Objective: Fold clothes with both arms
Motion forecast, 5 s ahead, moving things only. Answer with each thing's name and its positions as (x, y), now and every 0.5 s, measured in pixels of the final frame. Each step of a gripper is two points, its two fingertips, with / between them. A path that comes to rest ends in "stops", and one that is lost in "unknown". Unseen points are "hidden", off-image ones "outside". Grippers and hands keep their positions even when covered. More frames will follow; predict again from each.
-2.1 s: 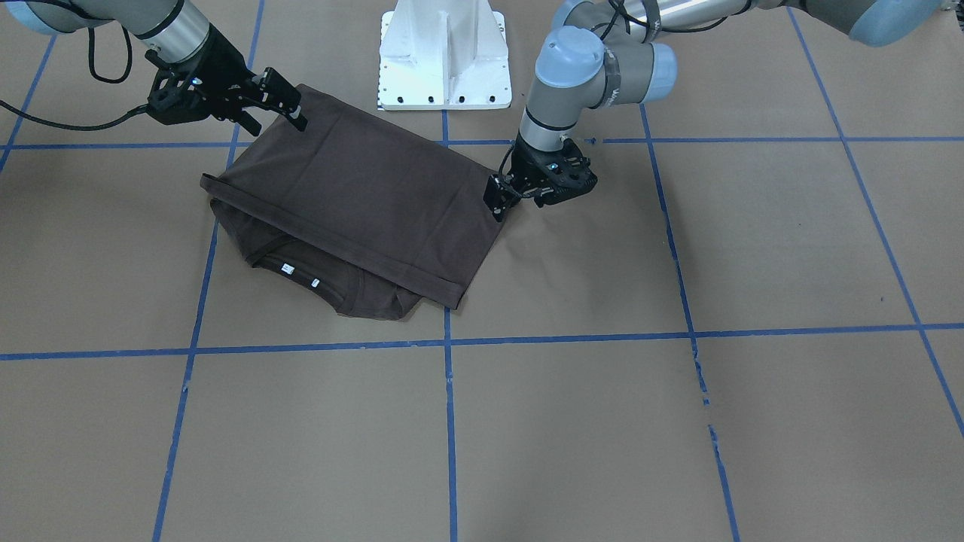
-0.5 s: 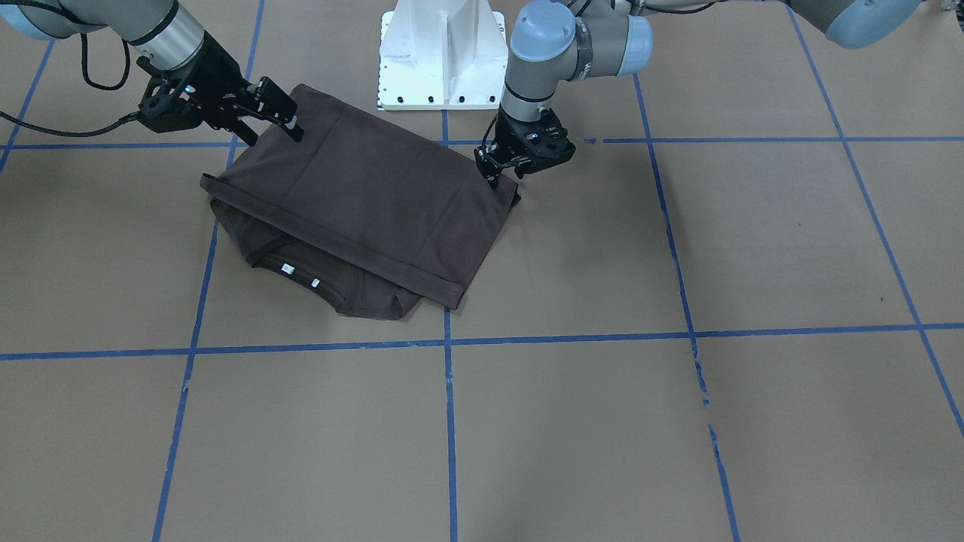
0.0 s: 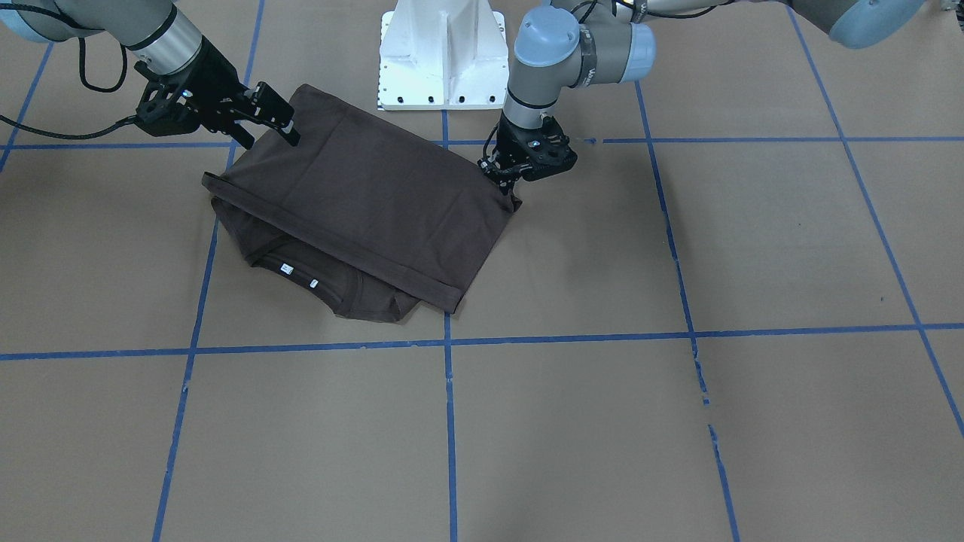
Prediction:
dark brown T-shirt: (360, 206) (386, 228) (411, 250) (422, 274) (433, 298) (437, 307) stops
robot's left gripper: (505, 193)/(505, 193) (529, 226)/(528, 226) (553, 318)/(553, 318) (532, 393)/(531, 393) (538, 416)/(516, 418) (591, 394)/(534, 395) (613, 311)/(553, 310) (611, 279)/(551, 276) (608, 278)/(549, 275) (601, 276)/(542, 272) (600, 275)/(541, 271)
robot's right gripper: (297, 143)/(255, 147) (298, 144)/(256, 147) (296, 149)/(254, 152) (296, 153)/(254, 155) (297, 154)/(255, 156) (314, 178)/(270, 177) (379, 188)/(327, 185) (394, 186)/(343, 185) (393, 184)/(344, 181) (384, 185)/(336, 180) (376, 185)/(327, 179)

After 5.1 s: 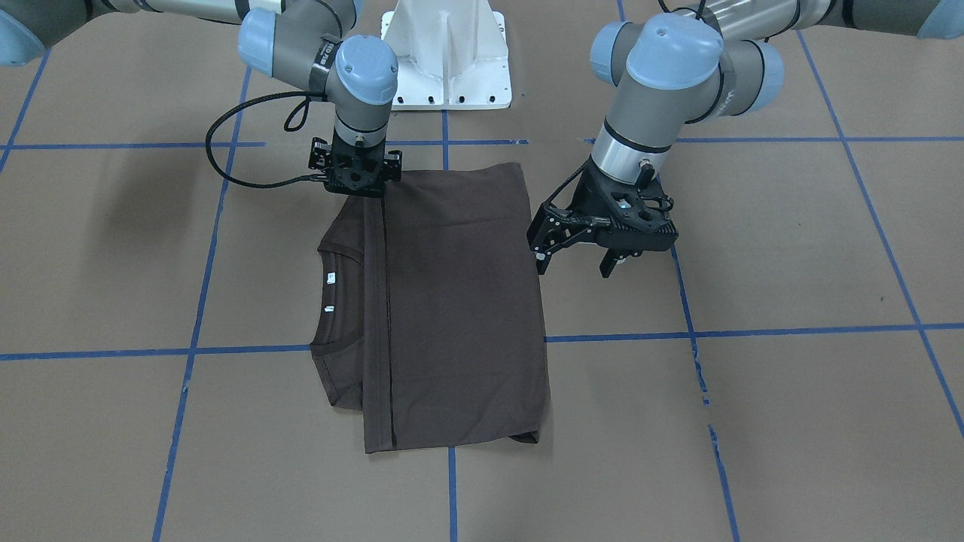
robot's left gripper: (600, 275)/(541, 271) (594, 272)/(536, 268) (589, 269)/(530, 264) (587, 267)/(528, 262) (589, 267)/(530, 262) (590, 268)/(532, 263) (590, 268)/(532, 263) (590, 268)/(532, 262) (588, 267)/(530, 261) (586, 266)/(527, 261) (581, 263)/(523, 257)
robot's right gripper: (374, 186)/(326, 178) (358, 192)/(309, 182) (341, 202)/(291, 189) (347, 214)/(293, 207) (375, 271)/(321, 266) (378, 292)/(324, 287) (376, 294)/(323, 288) (373, 294)/(320, 289) (364, 297)/(310, 291) (336, 307)/(281, 301) (325, 307)/(267, 304)

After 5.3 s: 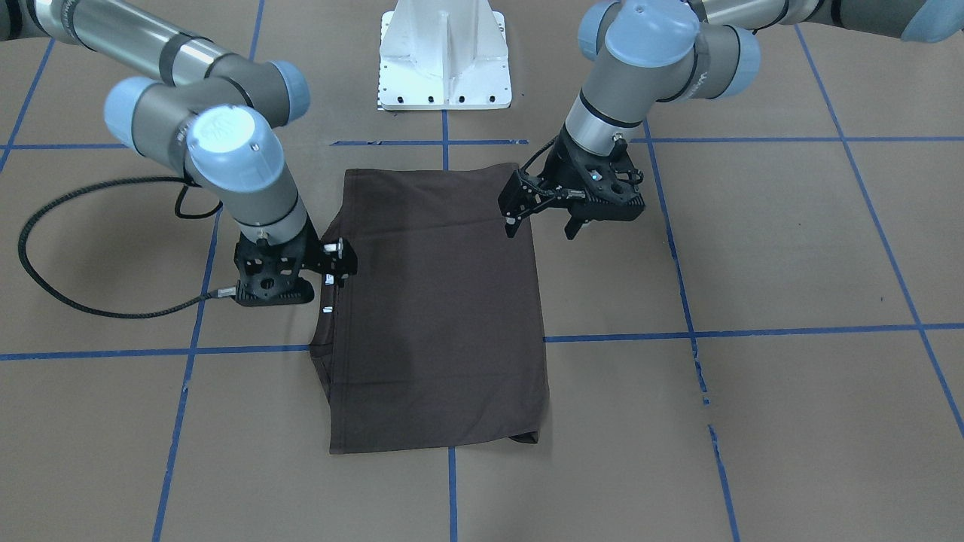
robot's left gripper: (565, 236)/(510, 234) (548, 172)/(505, 181) (527, 144)/(491, 160) (528, 157)/(494, 174) (523, 165)/(491, 182) (517, 171)/(493, 183) (513, 174)/(498, 182) (508, 176)/(507, 177) (503, 164)/(502, 164) (499, 155)/(497, 155) (498, 155)/(497, 155)
robot's right gripper: (339, 282)/(281, 285) (358, 218)/(300, 223) (369, 192)/(313, 196) (371, 191)/(315, 195) (370, 192)/(315, 196) (370, 191)/(314, 196) (371, 190)/(315, 195) (371, 189)/(315, 194) (372, 189)/(317, 189) (388, 184)/(342, 171) (396, 177)/(359, 157)

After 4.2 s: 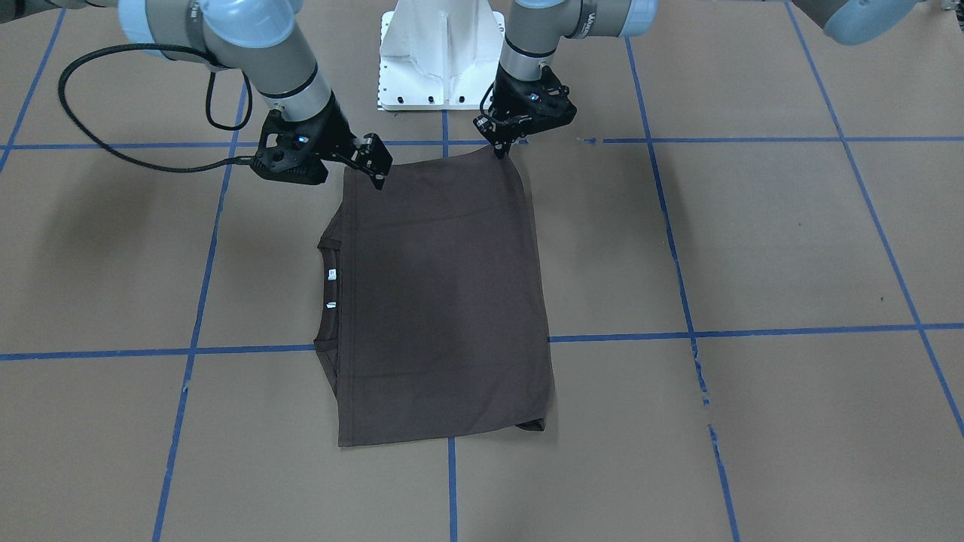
dark brown T-shirt: (437, 301) (437, 300) (437, 300) (437, 300) (437, 300) (437, 300) (437, 300) (437, 299) (437, 298) (441, 289) (452, 248)
robot's left gripper: (501, 157)/(499, 157) (498, 155)/(497, 155) (498, 155)/(497, 155) (497, 154)/(496, 155) (497, 155)/(495, 155) (497, 155)/(495, 155) (497, 155)/(496, 156) (497, 155)/(496, 156) (497, 155)/(496, 156) (494, 145)/(493, 145) (495, 102)/(494, 103)
robot's right gripper: (380, 186)/(329, 179) (394, 180)/(353, 162) (393, 181)/(357, 160) (387, 189)/(352, 168) (383, 192)/(348, 169) (381, 193)/(347, 170) (376, 194)/(351, 177) (372, 197)/(353, 184) (367, 191)/(365, 190) (373, 182)/(370, 181) (383, 146)/(381, 145)

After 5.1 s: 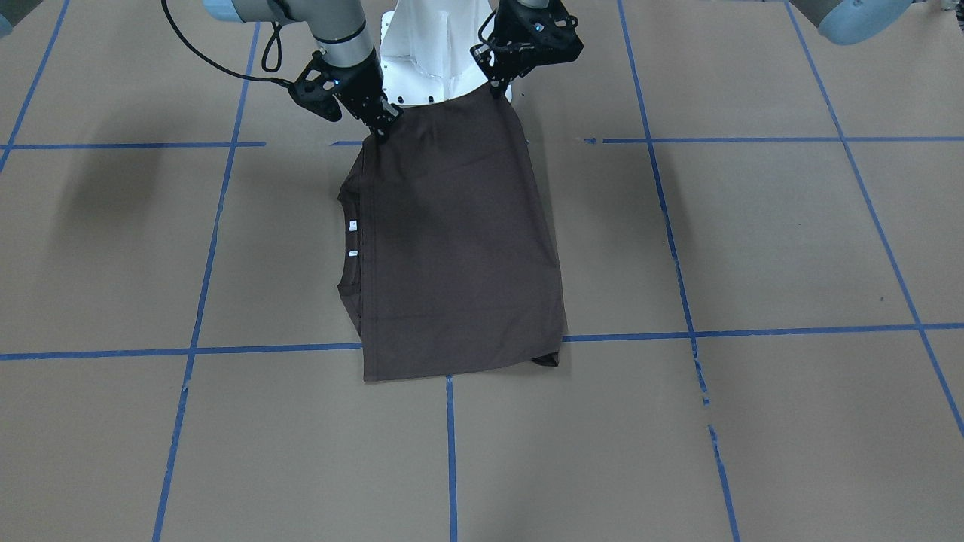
dark brown T-shirt: (453, 242) (456, 248) (459, 253) (458, 276) (455, 292) (453, 295) stops
robot's left gripper: (497, 97)/(495, 97) (502, 86)/(501, 86) (515, 138)/(514, 138) (529, 217)/(527, 217) (530, 243)/(528, 243) (538, 278)/(531, 280) (594, 322)/(545, 333) (618, 324)/(563, 332) (712, 296)/(653, 294) (921, 282)/(847, 274) outside
robot's right gripper: (383, 140)/(381, 139) (384, 135)/(381, 134) (383, 192)/(381, 191) (381, 258)/(379, 256) (382, 289)/(380, 287) (388, 333)/(373, 321) (387, 355)/(346, 323) (402, 310)/(356, 284) (374, 281)/(317, 266) (174, 308)/(101, 309) outside

